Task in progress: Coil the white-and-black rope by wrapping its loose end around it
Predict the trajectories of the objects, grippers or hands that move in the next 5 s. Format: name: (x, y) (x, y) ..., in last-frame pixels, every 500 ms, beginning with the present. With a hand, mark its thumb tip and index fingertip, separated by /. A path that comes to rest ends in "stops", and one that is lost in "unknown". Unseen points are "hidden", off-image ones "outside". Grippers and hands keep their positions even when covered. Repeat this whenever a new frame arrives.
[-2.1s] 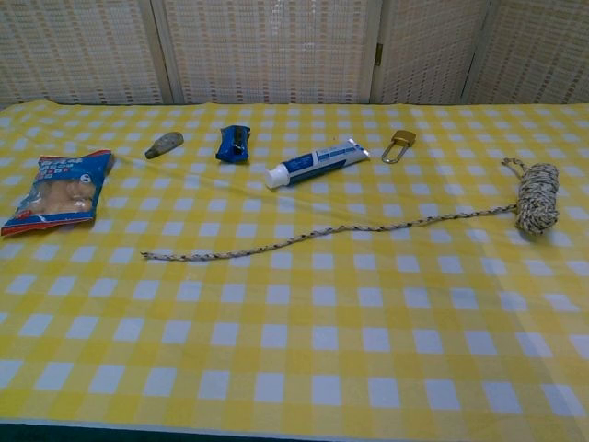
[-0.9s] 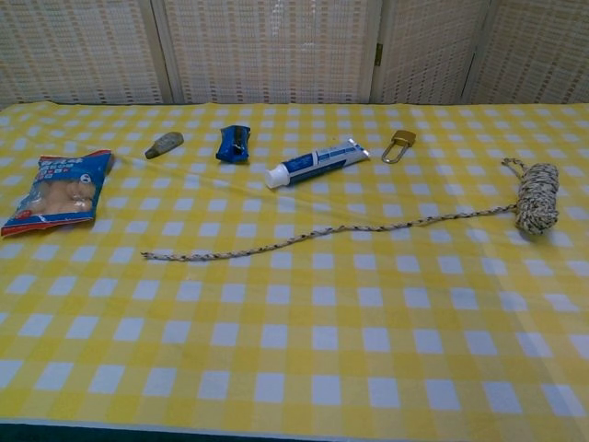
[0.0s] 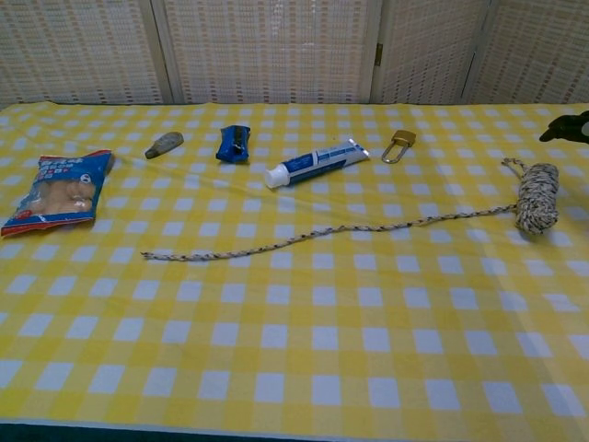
white-and-black rope: (526, 203) (526, 203) (517, 201) (517, 202) (517, 202) (515, 202) (494, 188) (458, 159) (441, 145) (436, 145) (436, 150)
left robot hand: outside outside outside outside outside outside outside outside (84, 213)/(102, 194) (164, 237)/(179, 222) (188, 246)/(202, 229)
right robot hand: (587, 198)/(541, 139) (560, 209)/(502, 149) (511, 209)/(467, 161) (519, 202)/(484, 155) (569, 215)/(544, 183) (550, 218)/(534, 189) (521, 199)/(512, 175) (484, 171)/(472, 143) (465, 157)/(453, 128) (460, 157)/(448, 127) (459, 161)/(448, 132)

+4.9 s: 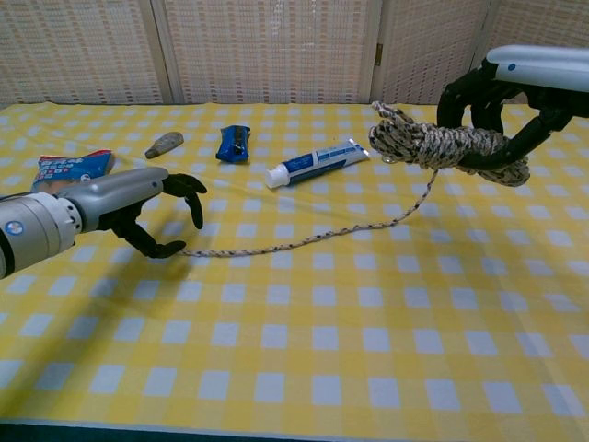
white-and-black rope: (435, 150) (441, 152) (446, 153) (449, 154) (451, 154) (419, 149) (306, 188) (227, 200) (202, 168) (260, 85) (324, 44)
left robot hand: (184, 244)/(199, 227) (204, 254)/(214, 241) (208, 257)/(214, 248) (208, 254)/(212, 246) (206, 246)/(209, 241) (144, 161)/(146, 155) (101, 56)/(104, 50) (141, 11)/(146, 6) (171, 10)/(178, 6) (107, 52)/(112, 46) (60, 134)/(64, 128)
right robot hand: (458, 160)/(446, 132) (464, 163)/(453, 134) (469, 165)/(458, 135) (472, 166)/(461, 137) (474, 166)/(463, 136) (445, 163)/(431, 130) (338, 209)/(325, 174) (244, 226)/(244, 192) (204, 190)/(215, 161) (254, 104)/(274, 83) (318, 41)/(342, 22)

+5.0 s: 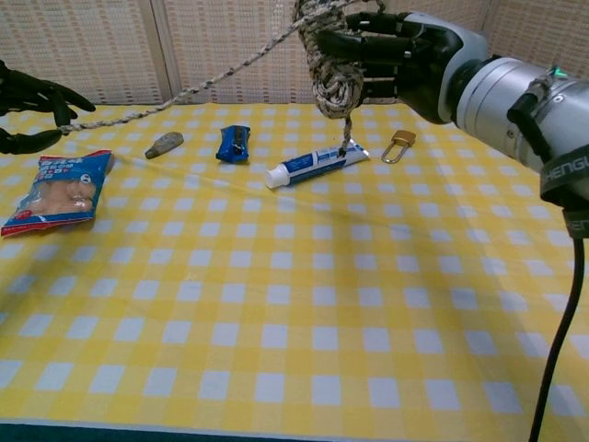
white-and-black rope: (324, 44) (342, 42) (319, 70) (267, 142) (224, 180) (228, 148) (292, 68) (340, 36) (347, 35) (317, 61) (267, 120)
left robot hand: (60, 134)/(64, 128) (64, 157)/(68, 151) (114, 132)/(119, 126) (171, 81)/(180, 76) (234, 53)/(239, 47) (241, 60)/(247, 54) (181, 82)/(187, 77) (108, 121)/(113, 115) (104, 138)/(108, 132) (131, 133)/(136, 128) (169, 113)/(175, 105)
right robot hand: (318, 41)/(342, 22) (340, 23)/(359, 4) (318, 58)/(331, 17) (275, 154)/(280, 112) (227, 201)/(234, 166) (223, 160)/(243, 139) (287, 75)/(310, 68) (340, 25)/(362, 21) (348, 18)/(366, 9) (312, 53)/(329, 25) (267, 127)/(278, 85)

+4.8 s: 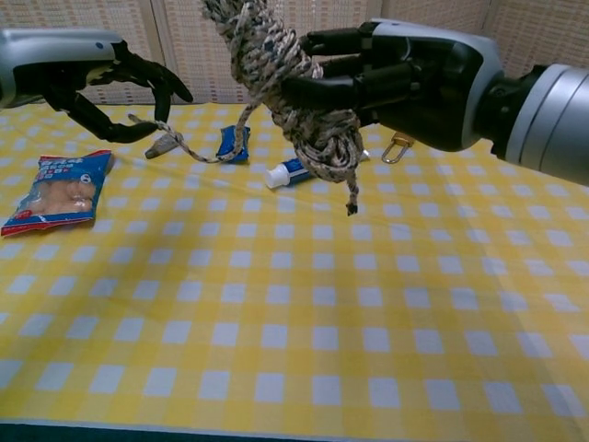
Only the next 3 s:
white-and-black rope: (285, 90) (238, 166) (214, 197) (222, 157) (256, 107) (270, 67) (285, 57)
left robot hand: (156, 126)/(160, 122) (189, 92)/(197, 81) (224, 72)/(229, 66) (220, 64)/(225, 59) (171, 68)/(176, 61) (146, 106)/(152, 101) (138, 136)/(165, 105)
right robot hand: (282, 88)/(296, 46) (246, 185)/(250, 144) (214, 216)/(225, 181) (217, 168)/(239, 149) (250, 115)/(273, 105) (266, 62)/(290, 49) (280, 48)/(303, 29)

